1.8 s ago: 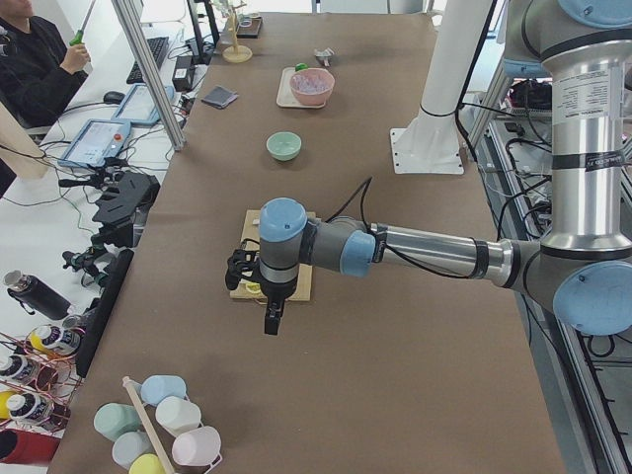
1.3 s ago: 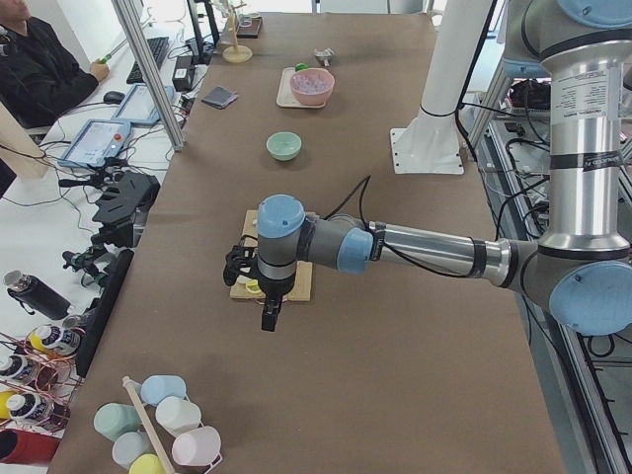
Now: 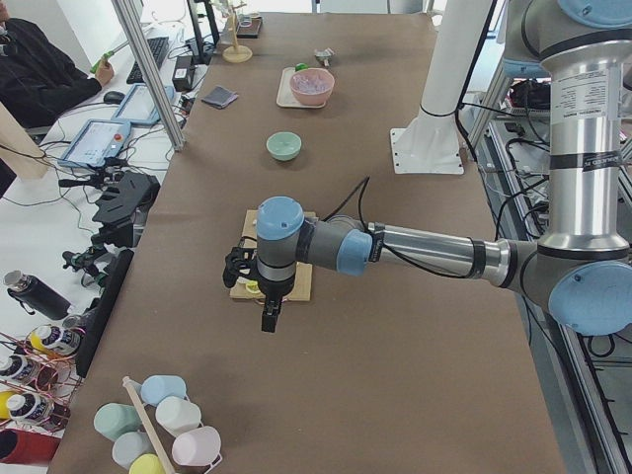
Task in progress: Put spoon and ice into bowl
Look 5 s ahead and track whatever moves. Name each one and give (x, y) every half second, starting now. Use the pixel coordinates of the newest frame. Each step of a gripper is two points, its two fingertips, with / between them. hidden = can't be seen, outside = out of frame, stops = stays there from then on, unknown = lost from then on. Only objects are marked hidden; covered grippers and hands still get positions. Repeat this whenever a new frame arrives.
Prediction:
white spoon: hidden hidden hidden hidden hidden (278, 224) (278, 224) (278, 224) (278, 224) (276, 221) (272, 211)
robot's left gripper: (270, 328)/(278, 295) (267, 322)/(275, 289) (251, 301)/(263, 271) (243, 272)/(254, 245) (248, 244)/(258, 221) (265, 218)/(273, 198) (267, 223)/(274, 204) (264, 227)/(272, 209) (265, 229)/(271, 214) (266, 228)/(270, 218) (267, 224)/(269, 221)
robot's right gripper: (319, 4)/outside (319, 4)/outside (315, 3)/outside (310, 6)/outside (303, 20)/(301, 14) (298, 35)/(296, 28) (296, 51)/(294, 43) (295, 59)/(294, 51) stops

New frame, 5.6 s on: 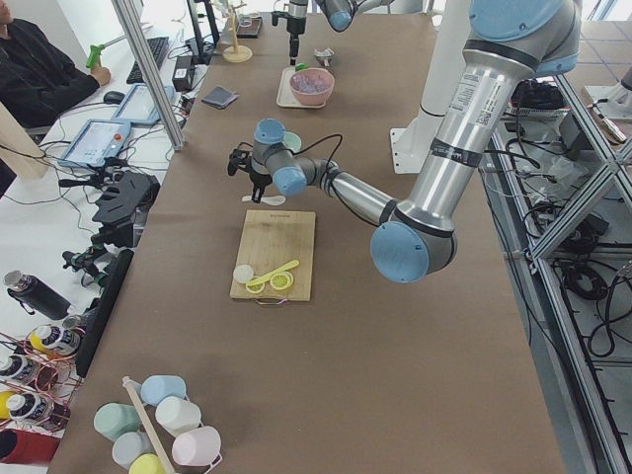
white spoon: (267, 199) (270, 177) (274, 154) (276, 140) (277, 138) (277, 139) (276, 139) (277, 138) (278, 138) (277, 142) (276, 146)
clear ice cube: (308, 87) (308, 87) (308, 87) (308, 87) (308, 87) (308, 87) (307, 86) (305, 81) (302, 72) (299, 76) (295, 81)
robot's left gripper: (257, 202)/(258, 198) (253, 163)/(254, 159) (265, 147)/(265, 143) (272, 140)/(272, 136) (272, 138)/(272, 135) (271, 140)/(271, 136) (271, 140)/(271, 136) (271, 138)/(271, 135) (273, 138)/(273, 135) (273, 138)/(273, 135) (267, 140)/(268, 126)
robot's right gripper: (293, 66)/(292, 58) (298, 77)/(297, 68) (302, 84)/(301, 75) (305, 85)/(304, 77) (308, 88)/(306, 81) (308, 91)/(307, 84) (306, 88)/(306, 85) (304, 84)/(304, 82) (301, 76)/(301, 74) (297, 75)/(297, 73) (294, 75)/(293, 73)

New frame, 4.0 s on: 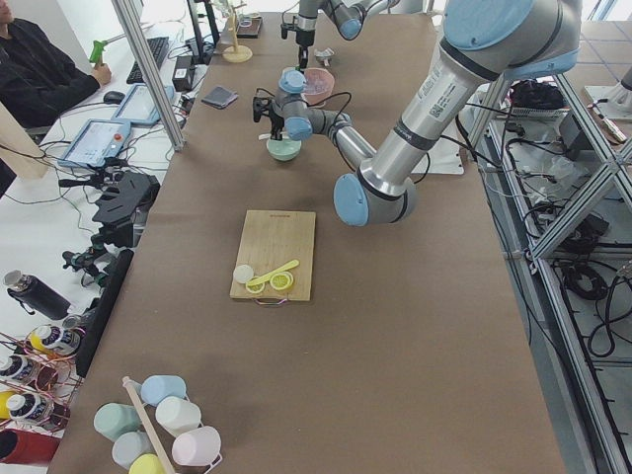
clear ice cube: (302, 71) (299, 76) (295, 82) (292, 90) (288, 108) (284, 127) (284, 139) (285, 148) stops
robot's left gripper: (273, 138)/(273, 135) (273, 138)/(273, 135) (265, 140)/(267, 125) (243, 163)/(248, 141) (235, 191)/(243, 168) (236, 196)/(244, 173) (233, 196)/(241, 172) (228, 201)/(236, 176) (219, 239)/(231, 214) (231, 275)/(243, 248) (246, 311)/(256, 281)
robot's right gripper: (301, 76)/(301, 74) (297, 75)/(297, 72) (293, 76)/(293, 74) (290, 93)/(290, 91) (279, 118)/(280, 116) (281, 133)/(283, 128) (281, 121)/(285, 111) (285, 69)/(286, 59) (299, 39)/(297, 30) (313, 21)/(311, 14) (315, 17)/(313, 9)

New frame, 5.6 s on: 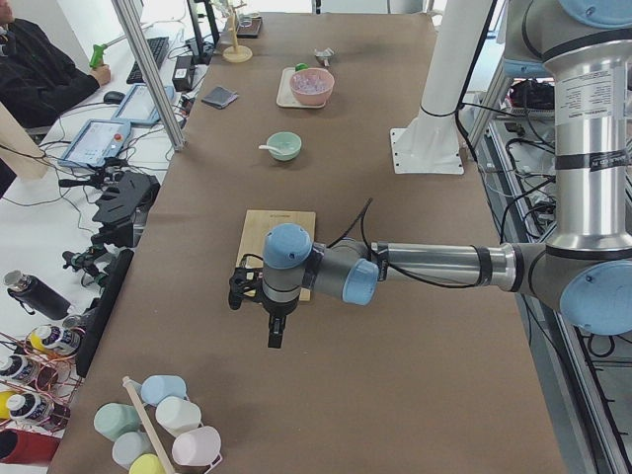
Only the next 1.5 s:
robot's left gripper: (277, 341)/(282, 307) (295, 345)/(297, 310) stops

